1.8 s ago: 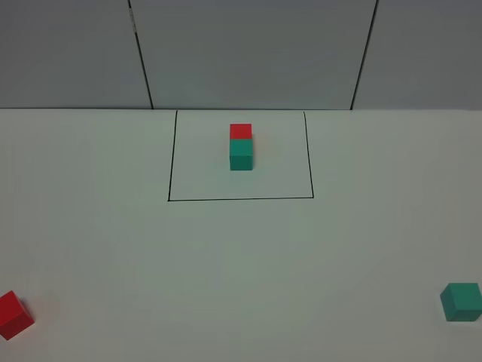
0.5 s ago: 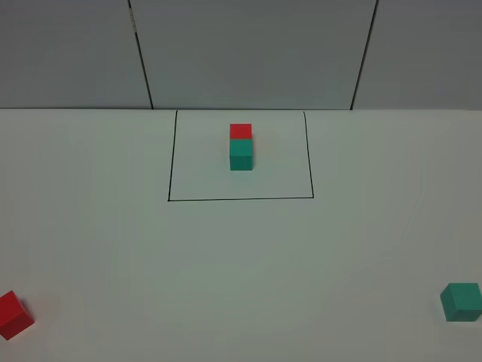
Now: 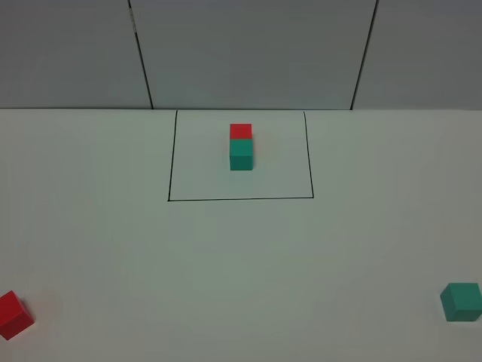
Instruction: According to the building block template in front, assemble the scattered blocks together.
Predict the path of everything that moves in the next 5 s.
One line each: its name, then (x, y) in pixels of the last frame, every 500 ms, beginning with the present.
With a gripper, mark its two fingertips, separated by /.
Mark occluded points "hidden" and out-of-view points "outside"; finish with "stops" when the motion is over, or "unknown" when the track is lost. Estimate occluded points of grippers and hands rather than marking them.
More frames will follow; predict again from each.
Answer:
left gripper: outside outside outside outside outside outside outside (4, 344)/(0, 305) (21, 350)/(11, 307) (22, 341)/(7, 301) (22, 332)/(3, 296)

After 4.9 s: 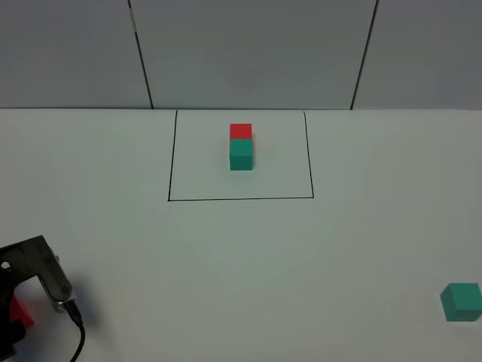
red cube: (12, 315) (12, 315) (12, 315) (12, 315) (12, 315) (11, 309) (11, 303) (41, 295) (72, 256) (89, 226) (118, 233)
left gripper: (20, 332)/(2, 296) (26, 332)/(6, 297) (32, 332)/(9, 299) (30, 330)/(9, 299) (24, 326)/(8, 301) (19, 323)/(7, 297) (16, 318)/(9, 291) (37, 312)/(39, 282) (72, 275)/(70, 244) (93, 245)/(88, 215) (119, 251)/(117, 221)

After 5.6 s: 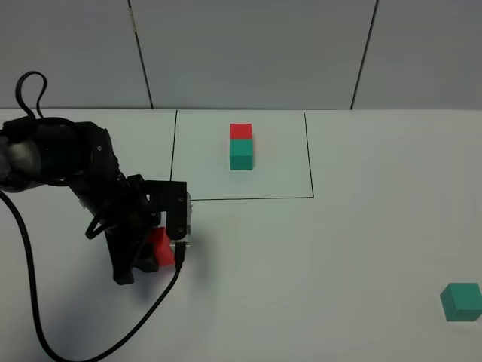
left gripper: (152, 265)/(155, 235) (153, 270)/(160, 242) (156, 268)/(162, 240) (158, 268)/(163, 240) (157, 270)/(162, 242) (156, 271)/(161, 242) (152, 275)/(158, 240) (151, 269)/(156, 237) (148, 248)/(155, 226) (143, 236)/(150, 210) (141, 220)/(146, 192)

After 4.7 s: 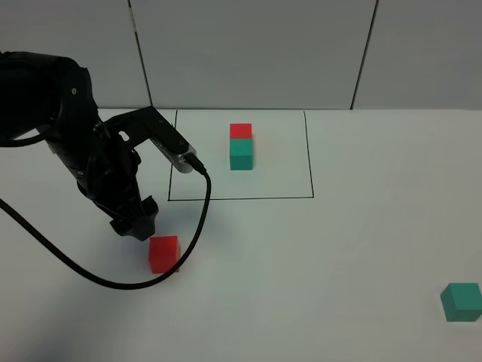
left gripper: (147, 235)/(154, 207) (136, 209)/(140, 181) (121, 186)/(117, 157) (86, 232)/(90, 197) (50, 278)/(62, 236) (17, 323)/(35, 275) outside outside outside outside outside

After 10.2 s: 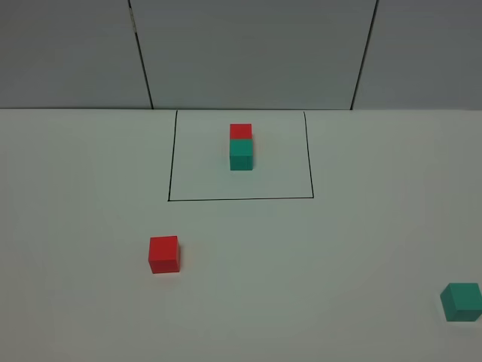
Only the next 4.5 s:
right gripper: outside outside outside outside outside (476, 303)/(480, 267) (474, 319)/(468, 278) (473, 321)/(463, 279) (474, 317)/(463, 278) (474, 316)/(463, 278)

